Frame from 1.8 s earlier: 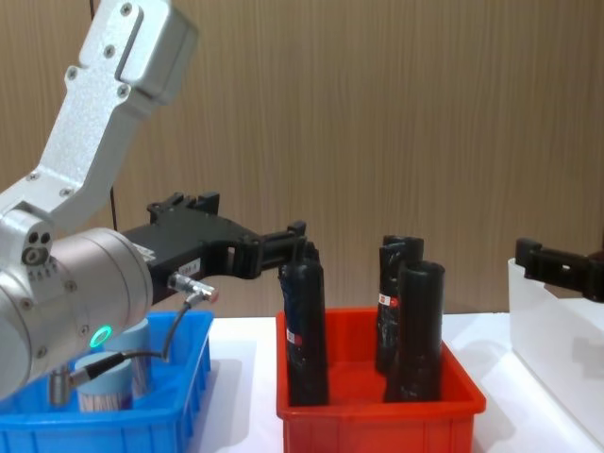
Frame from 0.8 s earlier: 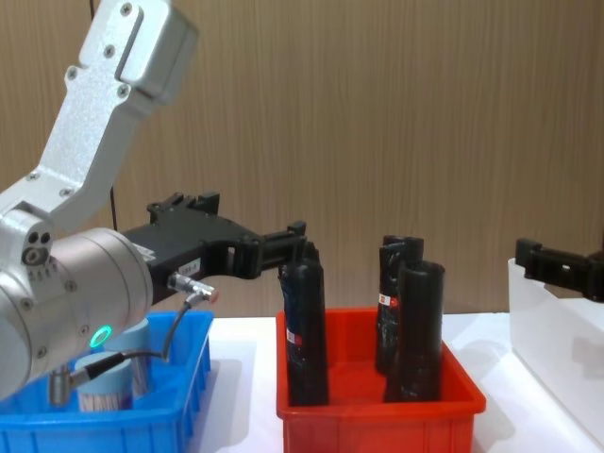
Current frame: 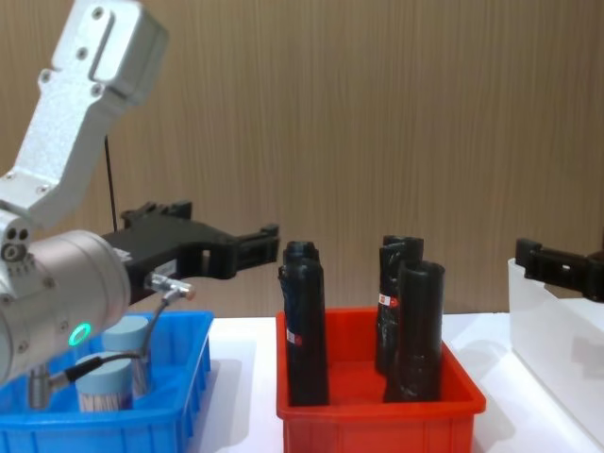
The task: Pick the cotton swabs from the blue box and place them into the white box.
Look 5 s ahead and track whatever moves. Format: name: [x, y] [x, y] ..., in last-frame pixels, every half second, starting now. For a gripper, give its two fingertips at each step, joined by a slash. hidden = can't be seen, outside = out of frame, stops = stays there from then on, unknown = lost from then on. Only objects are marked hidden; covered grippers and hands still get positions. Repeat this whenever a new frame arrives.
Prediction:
cotton swab jar with blue lid: [106, 395] [106, 395] [106, 395] [106, 395] [106, 395] [106, 395] [108, 395] [112, 367] [152, 309] [206, 250] [281, 216]
left gripper: [272, 243]/[183, 215] [219, 261]/[132, 243] [176, 281]/[92, 272] [147, 308]/[66, 303] [141, 339]/[62, 337] [145, 357]/[75, 353] [143, 367]/[92, 363] [146, 338]/[99, 332] [186, 279]/[138, 270] [240, 219]/[193, 209] [314, 180]/[271, 172]

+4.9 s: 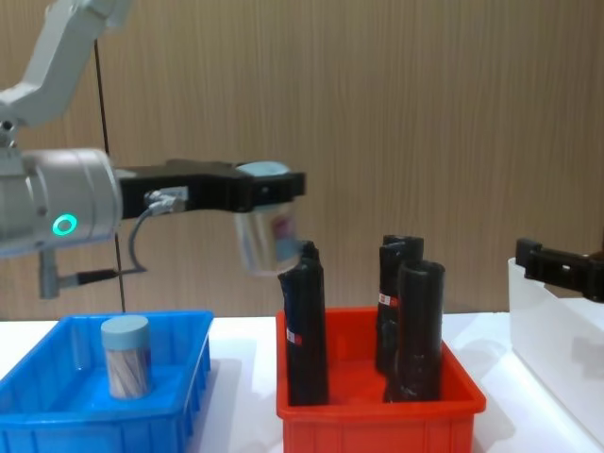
cotton swab jar with blue lid: [266, 219] [342, 207] [378, 208] [392, 209] [395, 209] [395, 208] [395, 208] [395, 208] stops
left gripper: [299, 184]/[255, 175] [376, 166]/[337, 161] [413, 165]/[378, 162] [427, 165]/[393, 162] [431, 165]/[397, 162] stops
right gripper: [523, 255]/[602, 236] [523, 255]/[602, 236] [523, 255]/[602, 236] [507, 264]/[593, 245] [459, 282]/[537, 257] [429, 279]/[503, 254] [408, 265]/[481, 243] [388, 252]/[458, 232] [380, 247]/[442, 231] [375, 245]/[427, 232] [371, 241]/[416, 230]

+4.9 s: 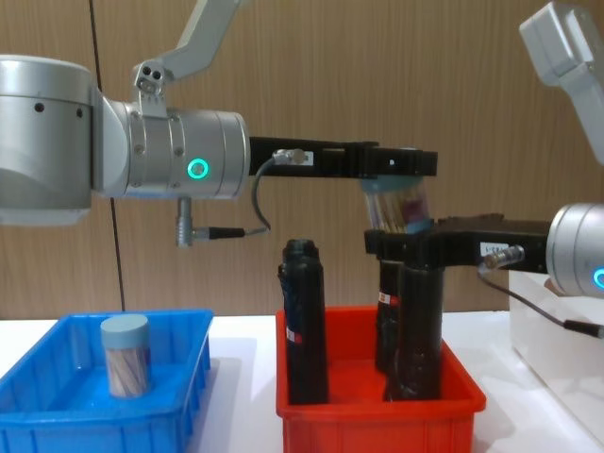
cotton swab jar with blue lid: [396, 206] [402, 197] [406, 199] [435, 216] [507, 219] [572, 229] [602, 257] hidden hidden hidden hidden
left gripper: [431, 163]/[397, 161] [439, 165]/[379, 159] stops
right gripper: [371, 243]/[415, 232] [373, 235]/[417, 224] [376, 237]/[421, 226] [409, 251]/[451, 240] [480, 250]/[524, 241] [547, 256]/[587, 248] [587, 282]/[602, 274] [595, 298]/[602, 289] [597, 298]/[602, 289] [599, 298]/[602, 287] [601, 295]/[602, 282]

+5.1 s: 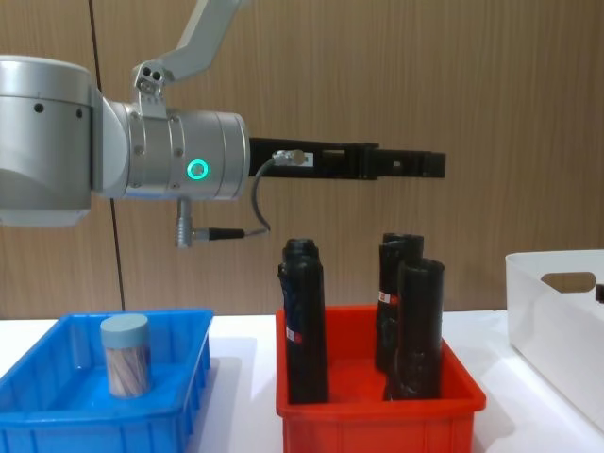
left gripper: [440, 165]/[376, 159] [440, 165]/[376, 159] [440, 165]/[376, 159] [407, 191]/[339, 177] [374, 216]/[301, 196] [340, 238]/[264, 210] [312, 241]/[228, 209] [300, 241]/[211, 208] stops
right gripper: [601, 293]/[602, 280] outside outside outside outside [542, 256]/[602, 239] [524, 255]/[602, 236] [522, 254]/[602, 236] [513, 256]/[595, 237] [487, 260]/[564, 240] [453, 265]/[520, 245]

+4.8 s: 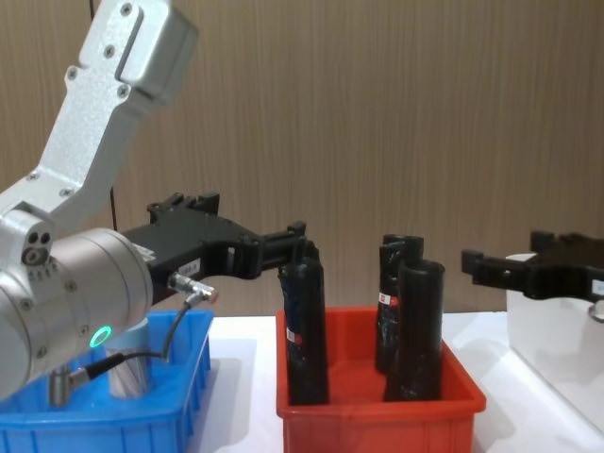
black garbage bag roll: [417, 342] [417, 342] [417, 342] [417, 342] [417, 342] [417, 342] [417, 342] [417, 342] [417, 342] [419, 339] [421, 302]
right gripper: [468, 263]/[539, 243] [430, 268]/[492, 248] [401, 270]/[457, 254] [395, 270]/[447, 257] [403, 262]/[452, 250] [407, 263]/[456, 252] [404, 269]/[454, 259] [401, 275]/[450, 264] [396, 279]/[438, 270] [398, 278]/[431, 270] [405, 240]/[437, 232]

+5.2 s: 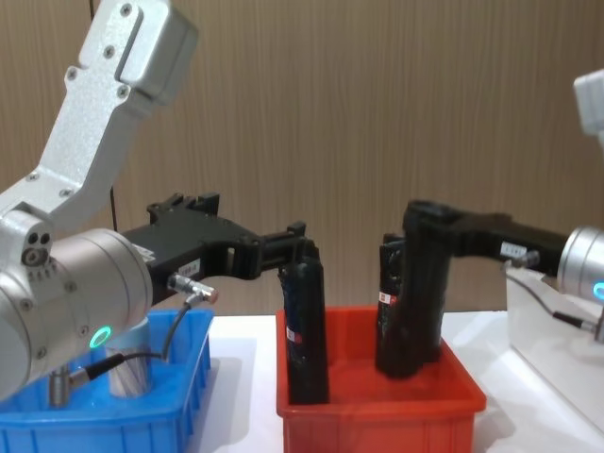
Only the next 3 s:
black garbage bag roll: [422, 283] [456, 227] [521, 191] [588, 181] hidden hidden hidden
right gripper: [408, 222]/[441, 213] [443, 161]/[476, 154] [503, 124]/[538, 115] [567, 115]/[602, 107] outside outside outside

